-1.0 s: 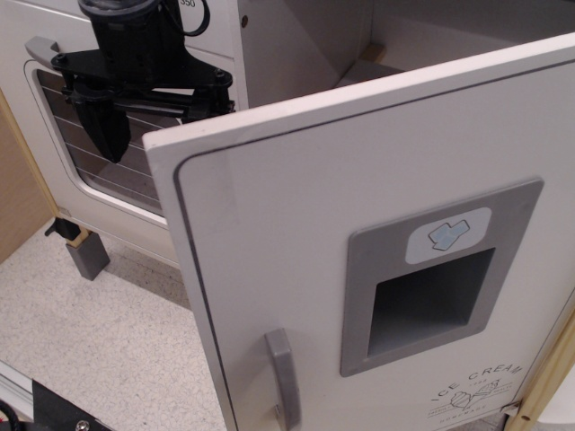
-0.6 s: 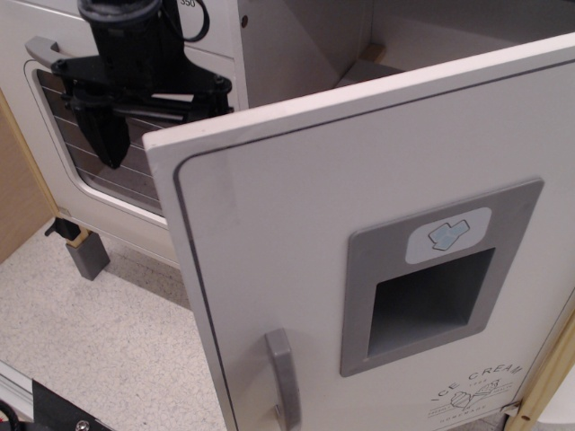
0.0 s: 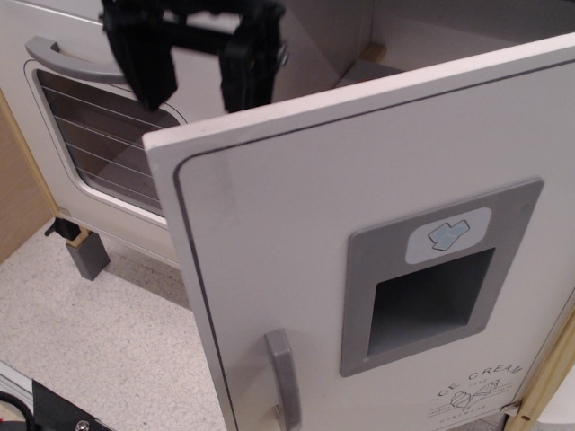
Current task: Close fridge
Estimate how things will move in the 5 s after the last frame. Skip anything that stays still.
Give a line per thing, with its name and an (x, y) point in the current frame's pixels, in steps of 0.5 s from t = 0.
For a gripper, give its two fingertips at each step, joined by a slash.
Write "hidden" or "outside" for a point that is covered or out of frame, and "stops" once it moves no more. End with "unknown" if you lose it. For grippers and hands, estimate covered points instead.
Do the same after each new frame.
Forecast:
white toy fridge door: (376, 253) (376, 253) (376, 253) (370, 239) (367, 207) (367, 198) (367, 196) (368, 194) (371, 185) (384, 171) (400, 159)
black robot gripper: (153, 110)/(243, 126) (161, 71)/(253, 106) (148, 101)/(238, 151) (152, 98)/(240, 146) (158, 32)/(252, 64) (151, 35)/(246, 61) (163, 119)/(257, 163) (206, 222)/(296, 256) (237, 198)/(322, 215) (256, 156)/(333, 162) (262, 121)/(336, 121)

